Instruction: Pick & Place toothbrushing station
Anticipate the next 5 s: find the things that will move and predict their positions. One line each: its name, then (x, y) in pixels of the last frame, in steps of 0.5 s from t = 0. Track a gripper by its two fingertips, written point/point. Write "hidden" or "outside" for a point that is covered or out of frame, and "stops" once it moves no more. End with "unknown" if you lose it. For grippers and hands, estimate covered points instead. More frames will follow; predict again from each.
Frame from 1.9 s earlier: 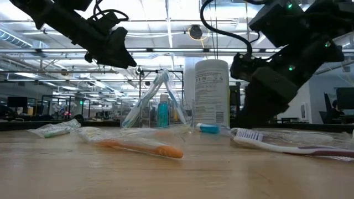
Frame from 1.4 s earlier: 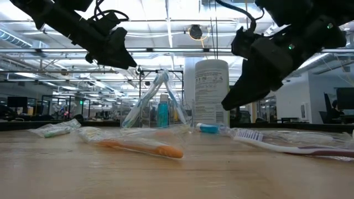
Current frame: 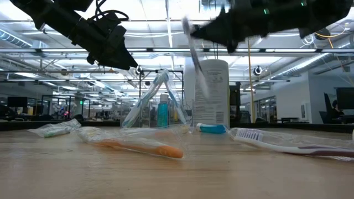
wrapped purple and white toothbrush: (195, 57) (189, 71) (183, 85) (183, 93) (184, 94) (184, 96) stops
robot's left gripper: (130, 68)/(137, 65) (130, 68)/(137, 65) (131, 68)/(137, 65) (135, 65)/(140, 59) (137, 52)/(141, 43) (120, 43)/(125, 29) (20, 89)/(43, 74) outside outside outside outside
robot's right gripper: (192, 33)/(192, 33) (187, 27)/(187, 27) (183, 64)/(183, 64) (184, 77)/(185, 78) (187, 51)/(191, 54) (192, 28)/(196, 31) (194, 27)/(199, 30) (196, 30)/(201, 32) stops

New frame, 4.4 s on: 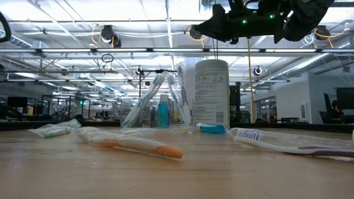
wrapped purple and white toothbrush: hidden hidden hidden hidden hidden (40, 83) (101, 59) (130, 68) (143, 86) (143, 97) (142, 98)
robot's left gripper: outside outside outside outside outside outside (110, 47)/(110, 47) (144, 45)/(144, 44) (150, 75)/(150, 75) (150, 85)/(150, 85) (147, 87)/(152, 86)
robot's right gripper: (197, 28)/(202, 32) (196, 29)/(201, 33) (196, 30)/(201, 33) (197, 38)/(201, 41) (237, 65)/(241, 69) (237, 71)/(243, 74) (237, 74)/(243, 77) (236, 76)/(241, 80) (237, 86)/(241, 89) stops

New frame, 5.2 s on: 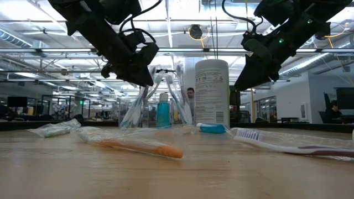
robot's left gripper: (147, 85)/(153, 84) (141, 79)/(146, 76) (128, 88)/(132, 84) (95, 105)/(98, 104) (101, 98)/(103, 98) (111, 94)/(113, 94) (116, 91)/(118, 91) stops
robot's right gripper: (237, 85)/(241, 88) (237, 85)/(241, 88) (237, 85)/(241, 88) (222, 52)/(224, 60) (209, 20)/(212, 33) (340, 80)/(350, 85) outside outside outside outside outside

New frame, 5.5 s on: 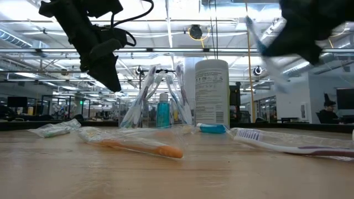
wrapped blue and white toothbrush: (266, 55) (203, 34) (195, 61) (188, 87) (178, 91) (174, 92) stops
wrapped green and white toothbrush: (57, 129) (57, 129) (57, 129) (57, 129) (57, 129) (57, 129) (58, 129) (58, 129) (44, 129) (80, 102) (125, 53)
robot's left gripper: (117, 91)/(120, 90) (118, 91)/(121, 90) (118, 91)/(121, 90) (109, 95)/(112, 95) (78, 99)/(84, 99) (61, 113)/(70, 113) (61, 131)/(70, 129) (59, 134)/(68, 132) (67, 132)/(68, 132) (106, 86)/(106, 86) (134, 39)/(134, 39)
robot's right gripper: (263, 53)/(263, 55) (194, 45)/(194, 46) (191, 84)/(192, 84) (192, 93)/(195, 94) (194, 51)/(198, 54) (199, 37)/(203, 40) (199, 33)/(204, 36) (200, 34)/(204, 37) (200, 35)/(204, 38) (200, 37)/(204, 40) (200, 39)/(204, 42)

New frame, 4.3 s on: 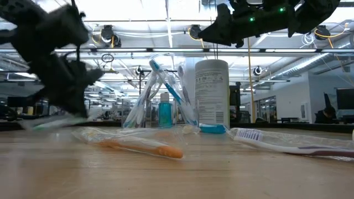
wrapped green and white toothbrush: (62, 121) (107, 72) (137, 67) (142, 88) (141, 98) stops
robot's left gripper: (86, 118)/(86, 118) (123, 47)/(123, 47) (150, 48)/(150, 48) (149, 76)/(149, 76) (145, 88)/(145, 88) (144, 83)/(150, 82) (140, 59)/(146, 56) (140, 43)/(145, 38) (138, 44)/(142, 41) (137, 50)/(141, 47) (138, 50)/(142, 47)
robot's right gripper: (200, 36)/(204, 39) (200, 38)/(204, 42) (200, 40)/(204, 43) (200, 45)/(205, 48) (200, 44)/(205, 48) (200, 43)/(204, 47) (200, 46)/(205, 50) (199, 32)/(200, 40) (196, 23)/(197, 32) (210, 79)/(213, 80) (218, 117)/(226, 115)

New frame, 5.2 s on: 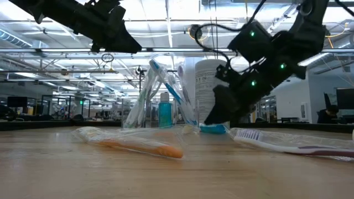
small blue mouthwash bottle: (211, 128) (212, 129) (210, 128) (213, 88) (193, 42) (185, 48) (185, 48) (185, 47) (185, 47) (185, 47) (178, 34)
robot's left gripper: (138, 51)/(142, 48) (137, 51)/(142, 49) (137, 52)/(141, 50) (139, 47)/(142, 45) (151, 26)/(152, 18) (162, 44)/(164, 33) (174, 42)/(177, 27) (179, 47)/(182, 35) (179, 45)/(182, 38) (180, 44)/(182, 37) (176, 33)/(178, 26)
robot's right gripper: (208, 123)/(216, 123) (211, 134)/(218, 132) (214, 133)/(219, 131) (214, 90)/(218, 90) (196, 49)/(197, 49) (187, 54)/(188, 51) (186, 52)/(188, 49) (186, 53)/(188, 50) (186, 53)/(188, 50) (186, 53)/(189, 49) (197, 29)/(200, 27)

